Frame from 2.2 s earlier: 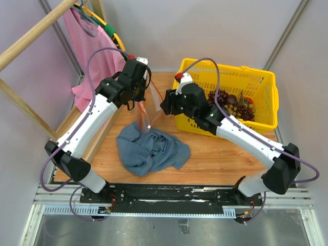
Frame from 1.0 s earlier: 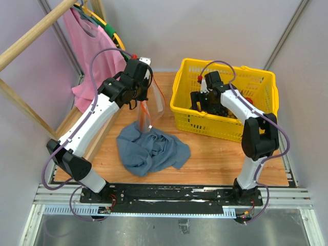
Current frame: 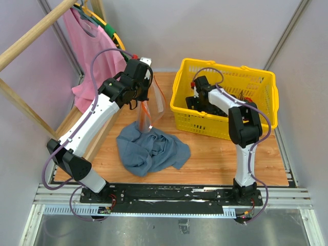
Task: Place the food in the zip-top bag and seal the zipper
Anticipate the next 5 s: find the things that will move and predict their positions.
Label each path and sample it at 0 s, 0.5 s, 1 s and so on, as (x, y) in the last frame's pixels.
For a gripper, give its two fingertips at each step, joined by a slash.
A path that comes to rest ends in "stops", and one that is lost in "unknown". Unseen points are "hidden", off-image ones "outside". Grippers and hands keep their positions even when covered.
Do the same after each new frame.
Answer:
green watermelon slice: hidden hidden (202, 101) (198, 86) (173, 87) (160, 95) (158, 99) (149, 116) (148, 118) stops
robot's right gripper: (191, 118)/(203, 116) (193, 119)/(205, 117) (195, 106)/(208, 104) (192, 85)/(205, 82) (165, 90)/(175, 83) (151, 101)/(160, 92) (150, 106)/(159, 97) (149, 108)/(161, 97) (153, 101)/(166, 91) (187, 95)/(203, 89) (222, 105)/(239, 105)

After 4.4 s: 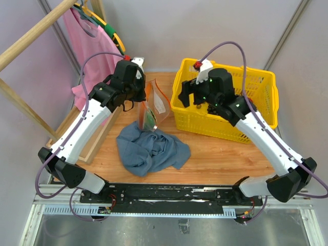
black grape bunch: (217, 110) (217, 110) (217, 110) (217, 110) (216, 110) (215, 110) (215, 110) (215, 109) (215, 105) (213, 96) (192, 90)
robot's right gripper: (179, 96)/(195, 89) (221, 104)/(238, 103) (221, 113)/(235, 112) (212, 111)/(224, 110) (213, 113)/(217, 113) (216, 109)/(216, 109) (207, 112)/(216, 111) (209, 115)/(214, 114) (213, 108)/(215, 107) (212, 96)/(214, 96) (195, 85)/(197, 84)

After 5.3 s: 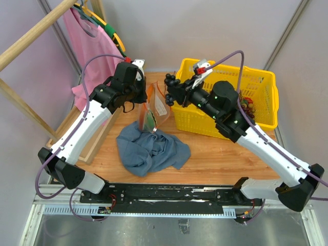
black grape bunch: (172, 90) (161, 102) (156, 106) (155, 105) (153, 108) stops
red grape bunch: hidden (218, 99) (218, 99) (218, 99) (218, 99) (218, 99) (218, 99) (218, 99) (218, 99) (217, 97) (208, 87)
robot's right gripper: (169, 88)/(171, 86) (151, 101)/(153, 99) (156, 104)/(158, 102) (151, 98)/(161, 93) (155, 101)/(165, 93) (196, 92)/(209, 88) (219, 94)/(232, 93) (217, 99)/(224, 98) (219, 98)/(220, 98) (218, 90)/(218, 89) (210, 81)/(211, 81)

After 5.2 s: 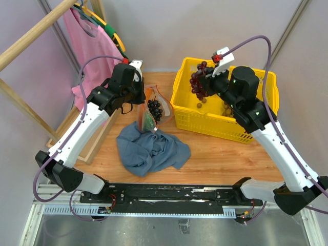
clear zip-top bag with orange zipper: (154, 109) (154, 110) (153, 110) (152, 111) (150, 110) (149, 110) stops
black grape bunch: (155, 110) (155, 110) (155, 111) (154, 111) (153, 109) (151, 107) (150, 107) stops
red grape bunch: (200, 81) (167, 86) (156, 105) (155, 106) (154, 106) (154, 105) (153, 105) (152, 106) stops
robot's left gripper: (145, 97)/(145, 97) (145, 97)/(145, 97) (146, 98)/(146, 98) (148, 99)/(148, 99) (147, 100)/(147, 100) (142, 97)/(142, 97) (141, 98)/(141, 98) (139, 101)/(139, 101) (138, 104)/(138, 104) stops
robot's right gripper: (199, 77)/(199, 76) (166, 83)/(167, 82) (154, 105)/(155, 104) (151, 104)/(151, 103) (149, 104)/(156, 99) (160, 106)/(169, 100) (161, 113)/(169, 110) (156, 117)/(166, 116) (158, 116)/(163, 116) (157, 112)/(166, 111) (159, 116)/(160, 116)

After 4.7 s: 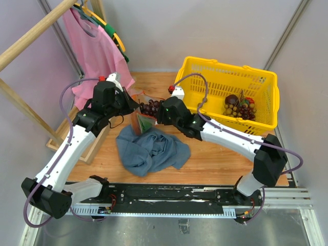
clear zip-top bag with orange zipper: (147, 112) (147, 110) (152, 112) (158, 117) (156, 118) (154, 120) (153, 122) (153, 126) stops
green watermelon slice: (142, 123) (143, 123) (152, 127) (163, 130) (163, 130) (161, 131) stops
black grape bunch: (147, 110) (148, 107) (151, 110) (153, 113) (150, 115) (148, 119) hidden hidden hidden hidden hidden
red grape bunch: (151, 108) (150, 105) (151, 108) (152, 112) (150, 114) (148, 118) (147, 120) (145, 122) (145, 124) stops
crumpled blue cloth: (152, 149) (152, 150) (154, 151) (156, 153) stops
robot's left gripper: (138, 104)/(138, 104) (138, 104)/(138, 104) (145, 105)/(145, 105) (146, 114)/(146, 114) (145, 115)/(145, 115) (141, 123)/(141, 123) (141, 124)/(141, 124) (135, 118)/(144, 117) (147, 118)/(157, 120) (157, 124)/(159, 125) (159, 126)/(159, 126)
robot's right gripper: (157, 115)/(165, 115) (159, 112)/(160, 112) (163, 99)/(163, 99) (166, 113)/(174, 107) (171, 123)/(180, 112) (163, 121)/(170, 111) (163, 121)/(164, 121) (164, 119)/(164, 119) (165, 119)/(165, 119) (165, 121)/(165, 120) (162, 123)/(163, 118)

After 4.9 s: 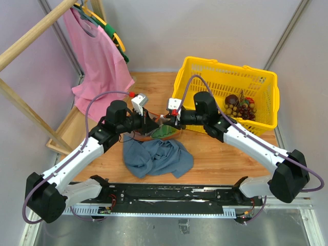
robot's left gripper: (159, 126)/(159, 126) (159, 127)/(159, 127) (152, 114)/(159, 121) (150, 107)/(158, 119) (155, 110)/(159, 125) (162, 116)/(163, 128) (164, 119)/(165, 124) (164, 120)/(164, 122) (161, 121)/(161, 122) (161, 122)/(161, 123) (159, 121)/(159, 122)

